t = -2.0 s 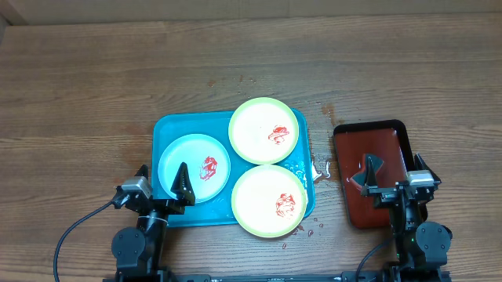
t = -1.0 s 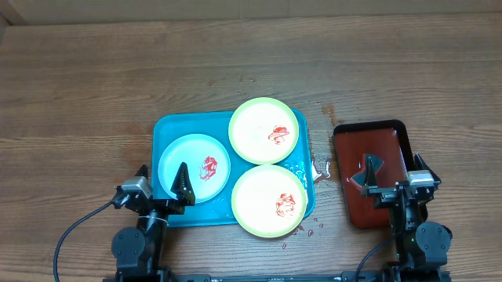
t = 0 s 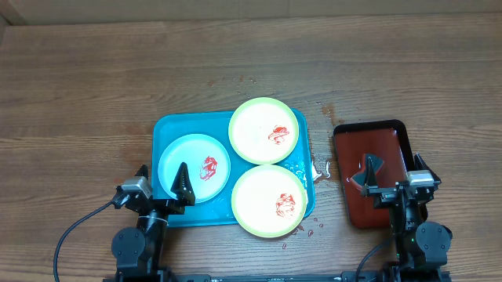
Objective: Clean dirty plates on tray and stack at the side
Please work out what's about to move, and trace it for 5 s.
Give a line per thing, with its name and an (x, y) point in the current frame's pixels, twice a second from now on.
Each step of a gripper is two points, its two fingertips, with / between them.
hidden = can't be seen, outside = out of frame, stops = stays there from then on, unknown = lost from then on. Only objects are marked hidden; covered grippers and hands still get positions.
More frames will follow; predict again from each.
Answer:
robot's left gripper: (147, 166)/(183, 164) (147, 166)/(183, 164) (147, 166)/(183, 164) (147, 166)/(183, 164) (147, 166)/(183, 164) (165, 167)/(198, 168) (181, 135)/(213, 125) (200, 143)/(237, 139) (200, 140)/(237, 136) (200, 139)/(237, 135) (201, 136)/(238, 132)
robot's right gripper: (370, 160)/(415, 156) (365, 162)/(407, 158) (367, 143)/(409, 140) (344, 123)/(379, 131) (340, 135)/(375, 146) (332, 155)/(364, 167) (332, 148)/(363, 159) (359, 148)/(396, 165) (359, 142)/(394, 161) (354, 167)/(385, 186) (358, 157)/(374, 168)

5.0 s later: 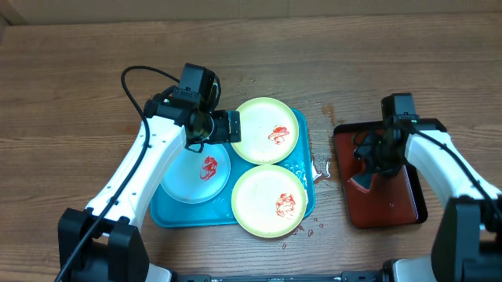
pink and dark sponge: (366, 172) (366, 173) (368, 176) (368, 178) (368, 178) (368, 178) (368, 178) (374, 168) (374, 161) (374, 166) (392, 125)
robot's left gripper: (201, 136)/(238, 132) (201, 134)/(238, 130) (202, 133)/(239, 129) (203, 129)/(239, 125) (203, 128)/(240, 125) (203, 126)/(240, 122) (203, 125)/(240, 122) (203, 125)/(240, 122) (200, 126)/(237, 122) (197, 130)/(233, 126) (202, 129)/(228, 127)
robot's right gripper: (358, 157)/(374, 168) (358, 164)/(372, 174) (361, 160)/(381, 172) (360, 147)/(383, 159) (365, 157)/(388, 170) (366, 179)/(379, 188) (368, 182)/(368, 182) (377, 169)/(377, 169) (378, 164)/(378, 164) (374, 177)/(374, 177) (400, 126)/(400, 126)

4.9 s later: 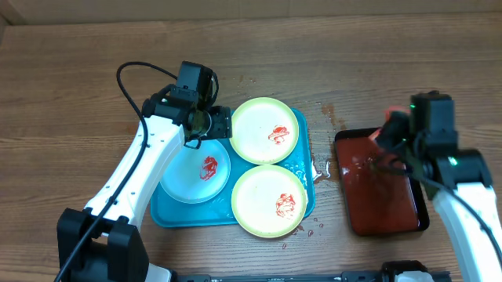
pink and dark sponge: (391, 125) (398, 122) (403, 120) (403, 120) (401, 123) (400, 125) (400, 128) (399, 129) (399, 129) (390, 144) (349, 143)
robot's left gripper: (201, 129)/(228, 127) (202, 128)/(228, 126) (201, 129)/(229, 126) (172, 146)/(195, 140) (158, 149)/(180, 144) (157, 166)/(176, 160) (156, 168)/(174, 163) (167, 168)/(167, 168) stops
robot's right gripper: (393, 129)/(393, 129) (405, 125)/(405, 125) (405, 125)/(405, 125) (404, 125)/(405, 125) (403, 128)/(403, 128) (401, 134)/(401, 134) (401, 134)/(401, 134) (401, 135)/(401, 135) (400, 134)/(400, 134) (402, 162)/(402, 163) (352, 145)/(352, 145)

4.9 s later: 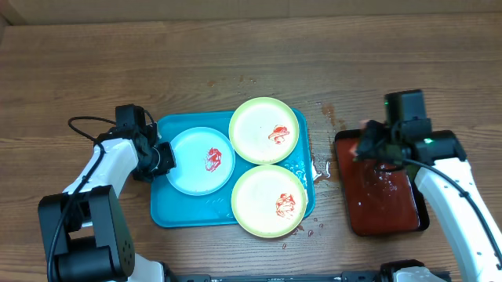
pink and dark sponge: (364, 141) (290, 151) (229, 163) (197, 172) (211, 165) (217, 159) (204, 171) (218, 162) (209, 166) (212, 147) (227, 142)
robot's left gripper: (167, 168)/(167, 168) (167, 169)/(167, 169) (168, 170)/(168, 170) (171, 169)/(171, 169) (176, 169)/(176, 169) stops
robot's right gripper: (369, 143)/(369, 143) (293, 162)/(293, 162) (231, 164)/(231, 163) (198, 180)/(199, 180) (222, 168)/(222, 168) (218, 158)/(218, 158) (211, 161)/(211, 161) (238, 148)/(238, 148) (218, 172)/(218, 172) (203, 156)/(203, 155) (233, 141)/(233, 141)

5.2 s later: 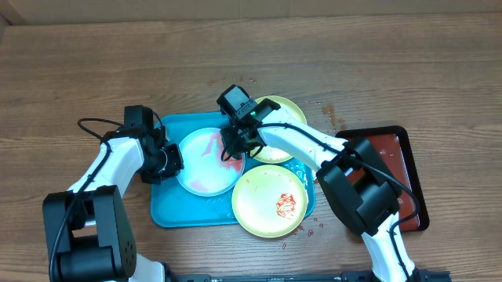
pink and dark sponge: (232, 149) (218, 145) (213, 162) (222, 160) (224, 146) (218, 139) (200, 146) (224, 141) (236, 148) (232, 149) (226, 148)
robot's right gripper: (238, 149)/(238, 149) (221, 141)/(221, 141) (207, 171)/(207, 171) (229, 165)/(229, 165) (237, 141)/(237, 141) (226, 137)/(226, 137) (199, 157)/(199, 157) (232, 133)/(232, 133) (243, 151)/(243, 151) (218, 177)/(218, 177) (209, 162)/(209, 162)

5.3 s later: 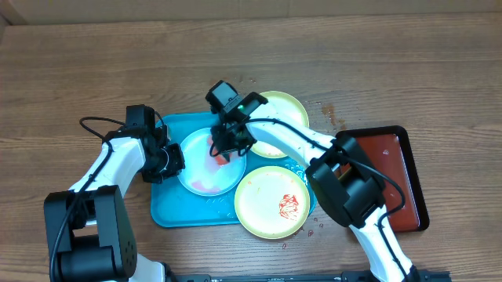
light blue plate: (212, 162) (212, 162) (212, 162) (212, 162) (212, 161) (209, 157) (206, 151) (212, 145) (260, 140) (303, 138) (344, 136)
pink and dark sponge: (222, 147) (219, 140) (282, 123) (359, 107) (368, 141) (371, 156) (369, 157) (369, 156) (375, 151) (398, 132) (425, 109)
robot's left gripper: (178, 171)/(178, 171) (178, 171)/(178, 171) (178, 171)/(178, 171) (178, 171)/(178, 171) (178, 171)/(179, 171) (182, 168)/(182, 168) (173, 166)/(173, 166) (174, 157)/(174, 156) (220, 133)/(220, 133) (262, 126)/(262, 126) (319, 109)/(319, 109)
robot's right gripper: (229, 149)/(229, 149) (220, 141)/(220, 141) (295, 123)/(295, 123) (369, 108)/(369, 108) (373, 148)/(373, 148) (376, 163)/(376, 163) (374, 160)/(374, 160) (373, 155)/(373, 155) (378, 151)/(378, 151) (414, 147)/(414, 148) (438, 104)/(438, 104)

